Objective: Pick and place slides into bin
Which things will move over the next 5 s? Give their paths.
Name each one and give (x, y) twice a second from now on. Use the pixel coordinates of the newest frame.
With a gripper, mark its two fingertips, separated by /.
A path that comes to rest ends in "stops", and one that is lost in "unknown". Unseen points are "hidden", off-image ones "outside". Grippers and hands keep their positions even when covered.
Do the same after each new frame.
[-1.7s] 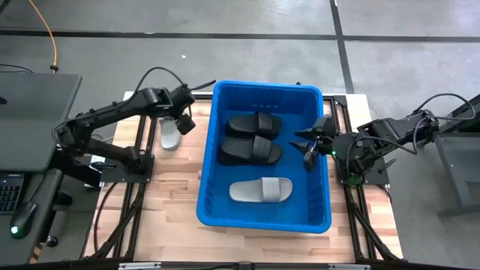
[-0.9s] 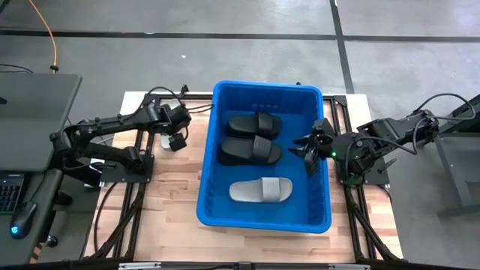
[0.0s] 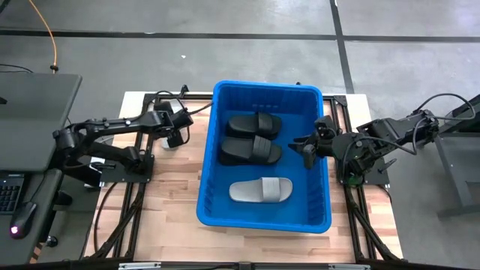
white slide sandal: (172, 124) (172, 124) (172, 124) (174, 126) (175, 128) (171, 133) (172, 140) (176, 148) (197, 151) (204, 159) (205, 164)
robot's left gripper: (170, 116)/(174, 127) (170, 116)/(173, 126) (169, 109)/(172, 118) (173, 114)/(173, 115) (175, 121)/(175, 121) (169, 121)/(169, 121) (173, 123)/(173, 123) (177, 133)/(177, 133) (195, 137)/(195, 137) (203, 148)/(203, 148) (202, 154)/(202, 154)
robot's right gripper: (288, 145)/(293, 141) (287, 147)/(291, 143) (283, 151)/(287, 146) (278, 160)/(282, 155) (278, 157)/(282, 151) (278, 152)/(283, 146) (271, 148)/(275, 143) (261, 144)/(265, 141) (255, 133)/(258, 136) (249, 134)/(250, 139) (246, 134)/(249, 140)

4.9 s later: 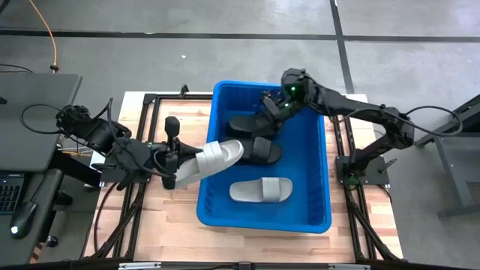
white slide sandal: (205, 164) (205, 167) (206, 169) (207, 167) (213, 157) (240, 146) (262, 169) (261, 179) (258, 185) (255, 188) (251, 190)
robot's left gripper: (202, 154)/(202, 154) (205, 158)/(205, 158) (206, 158)/(206, 158) (206, 155)/(206, 155) (197, 144)/(197, 149) (173, 106)/(176, 112) (155, 83)/(164, 94) (157, 82)/(167, 96) (161, 85)/(171, 99) stops
robot's right gripper: (249, 131)/(252, 137) (239, 142)/(242, 149) (236, 152)/(241, 160) (237, 159)/(239, 162) (238, 151)/(238, 151) (271, 146)/(271, 146) (289, 168)/(289, 168) (283, 181)/(283, 181) (273, 187)/(273, 187) (282, 186)/(282, 186) (279, 193)/(279, 193)

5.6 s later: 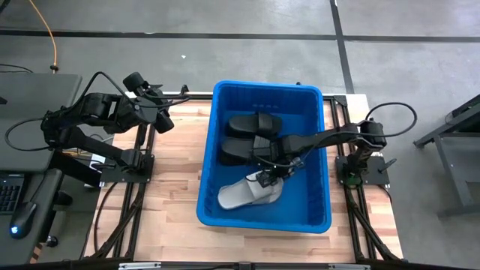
robot's left gripper: (163, 86)/(172, 100) (163, 86)/(172, 99) (164, 85)/(173, 98) (173, 84)/(182, 99) (204, 109)/(208, 125) (187, 114)/(189, 129) (176, 114)/(180, 127) (175, 114)/(180, 126) (180, 122)/(185, 133) (170, 123)/(175, 134) (173, 129)/(178, 139)
robot's right gripper: (274, 185)/(282, 181) (279, 195)/(290, 188) (277, 193)/(287, 186) (282, 168)/(293, 165) (273, 147)/(274, 140) (312, 150)/(303, 141) (325, 146)/(320, 135) (335, 150)/(326, 139) (326, 156)/(319, 145) (323, 162)/(315, 151) (320, 161)/(313, 151)

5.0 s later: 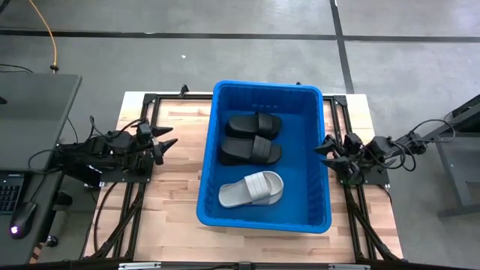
robot's left gripper: (173, 129)/(178, 139) (174, 130)/(178, 141) (169, 122)/(175, 132) (169, 123)/(176, 133) (167, 121)/(174, 130) (167, 121)/(174, 130) (174, 126)/(181, 134) stops
robot's right gripper: (320, 161)/(313, 151) (320, 162)/(313, 152) (354, 178)/(338, 167) (356, 188)/(339, 178) (349, 196)/(334, 185) (340, 199)/(327, 187) stops

